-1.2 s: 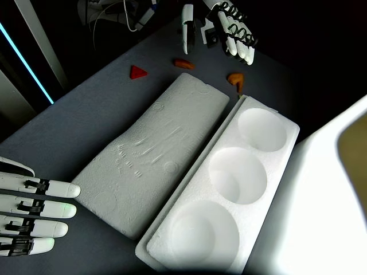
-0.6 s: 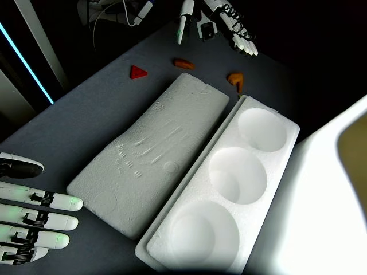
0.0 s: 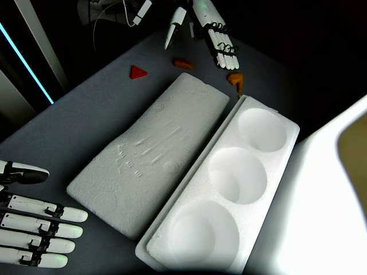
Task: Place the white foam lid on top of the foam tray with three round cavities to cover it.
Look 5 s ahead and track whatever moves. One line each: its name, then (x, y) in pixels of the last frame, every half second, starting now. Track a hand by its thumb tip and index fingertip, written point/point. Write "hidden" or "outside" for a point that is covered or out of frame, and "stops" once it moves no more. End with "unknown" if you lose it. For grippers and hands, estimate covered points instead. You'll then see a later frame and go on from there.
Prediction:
white foam lid: (149, 155) (149, 155) (149, 156) (148, 158) (148, 158) (144, 153) (134, 144) (138, 145) (172, 155) (213, 166) (237, 177)
left robot hand: (49, 174)/(87, 216) (54, 178)/(91, 223) (63, 182)/(98, 228) (70, 183)/(104, 229) (73, 184)/(105, 230) (67, 176)/(99, 225) (46, 162)/(80, 215) (35, 160)/(68, 228) (61, 178)/(90, 251) (96, 201)/(119, 274) (132, 213)/(149, 274)
right robot hand: (166, 49)/(222, 67) (169, 58)/(221, 74) (169, 65)/(217, 83) (168, 71)/(213, 89) (172, 73)/(213, 90) (171, 68)/(212, 82) (166, 55)/(210, 67) (177, 41)/(230, 42) (196, 45)/(259, 40) (216, 53)/(288, 42) (235, 69)/(302, 60)

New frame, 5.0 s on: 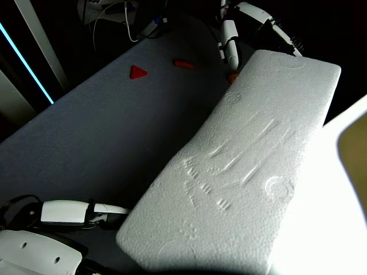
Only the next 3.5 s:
white foam lid: (237, 177) (238, 186) stops
left robot hand: (132, 213)/(149, 274) (145, 223)/(161, 274) (146, 224)/(163, 274) (147, 220)/(162, 274) (141, 221)/(159, 274) (132, 226)/(155, 274) (107, 232)/(134, 274) (83, 219)/(119, 266)
right robot hand: (235, 69)/(302, 60) (237, 83)/(302, 83) (231, 86)/(294, 83) (226, 87)/(281, 78) (223, 89)/(273, 77) (222, 91)/(268, 76) (219, 86)/(263, 74) (212, 73)/(260, 73)

